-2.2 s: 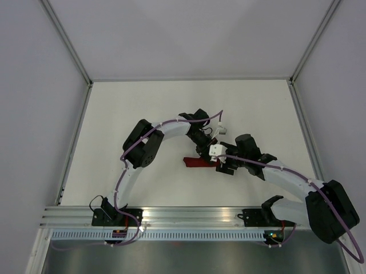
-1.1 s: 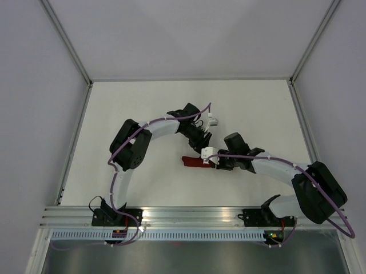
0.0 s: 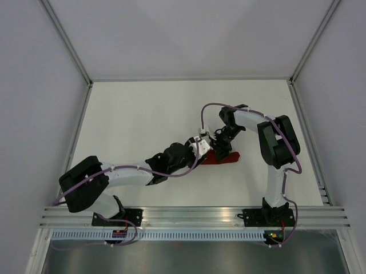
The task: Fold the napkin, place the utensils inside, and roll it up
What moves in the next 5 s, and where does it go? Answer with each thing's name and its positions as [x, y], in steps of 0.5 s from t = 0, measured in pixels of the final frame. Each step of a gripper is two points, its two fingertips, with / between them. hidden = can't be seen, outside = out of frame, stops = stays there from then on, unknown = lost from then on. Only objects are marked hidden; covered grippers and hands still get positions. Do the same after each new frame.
dark red rolled napkin: [210, 159] [210, 157] [210, 157] [211, 156] [211, 156] [213, 155] [213, 157] [212, 160] [211, 161] [208, 158] [200, 148]
robot's left gripper: [199, 146]/[205, 155] [208, 156]/[210, 169] [209, 156]/[210, 161] [210, 159]/[210, 161] [211, 158]/[211, 160] [214, 157]/[215, 159] [215, 159]/[215, 160] [214, 162]/[214, 163] [211, 161]/[212, 164] [207, 147]/[208, 149] [191, 121]/[194, 123]
robot's right gripper: [217, 161]/[216, 158] [217, 161]/[216, 158] [216, 161]/[216, 158] [217, 163]/[217, 156] [234, 142]/[236, 133] [231, 153]/[236, 138] [221, 165]/[223, 150] [215, 170]/[216, 155] [214, 165]/[215, 158] [211, 162]/[212, 156] [199, 152]/[201, 148]

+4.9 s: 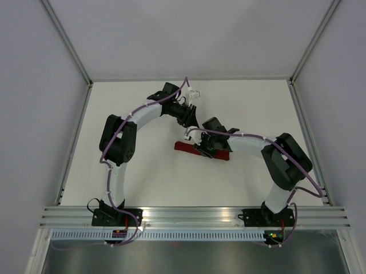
dark red rolled napkin: [202, 151] [194, 141] [189, 133] [185, 128] [184, 126] [185, 125] [187, 125] [188, 126] stops
robot's left gripper: [198, 129]/[200, 131] [176, 116]/[182, 117] [180, 127]/[186, 126] [171, 126]/[177, 124] [170, 124]/[176, 122] [167, 126]/[174, 123] [171, 122]/[177, 118] [174, 121]/[180, 118] [176, 120]/[181, 117] stops
robot's right gripper: [203, 154]/[205, 150] [194, 144]/[197, 141] [185, 135]/[190, 132] [182, 130]/[186, 129] [180, 126]/[187, 126] [182, 125]/[189, 125] [183, 124]/[189, 125] [184, 126]/[190, 127] [185, 126]/[191, 127] [189, 124]/[195, 125] [187, 122]/[193, 124]

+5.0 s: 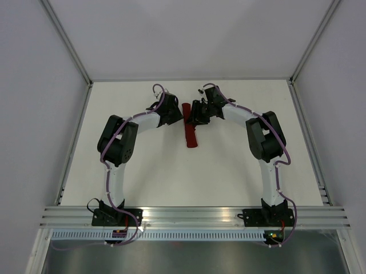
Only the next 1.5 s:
robot's left gripper: [177, 120]/[183, 117] [177, 120]/[183, 117] [176, 120]/[183, 117] [164, 102]/[172, 99]
robot's right gripper: [187, 122]/[193, 124] [189, 123]/[195, 124] [188, 120]/[195, 121] [204, 102]/[214, 101]

